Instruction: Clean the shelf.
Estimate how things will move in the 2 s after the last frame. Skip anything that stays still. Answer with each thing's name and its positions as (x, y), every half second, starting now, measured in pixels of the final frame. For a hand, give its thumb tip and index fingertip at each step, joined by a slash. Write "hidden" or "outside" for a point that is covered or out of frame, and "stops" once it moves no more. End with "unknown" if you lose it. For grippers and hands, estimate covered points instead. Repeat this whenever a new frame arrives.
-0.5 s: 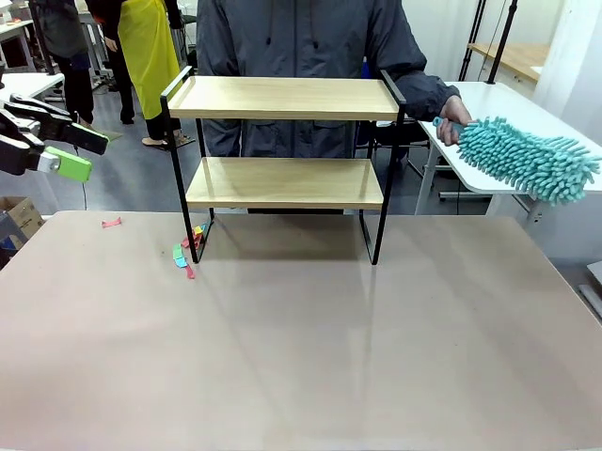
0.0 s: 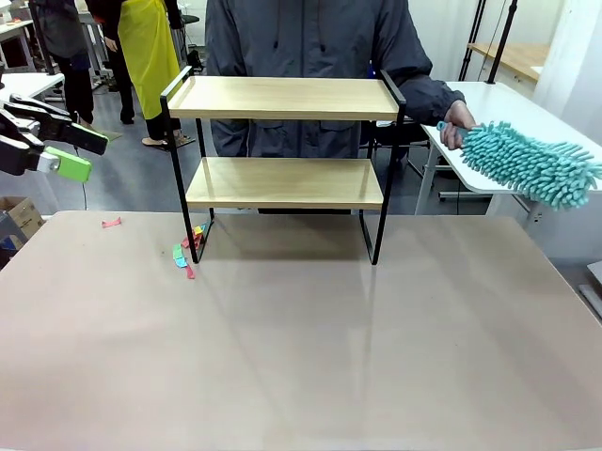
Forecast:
teal microfiber duster: (527, 163) (487, 166) hidden hidden hidden
human hand: (473, 129)/(459, 146) (445, 140)/(435, 152) outside outside outside

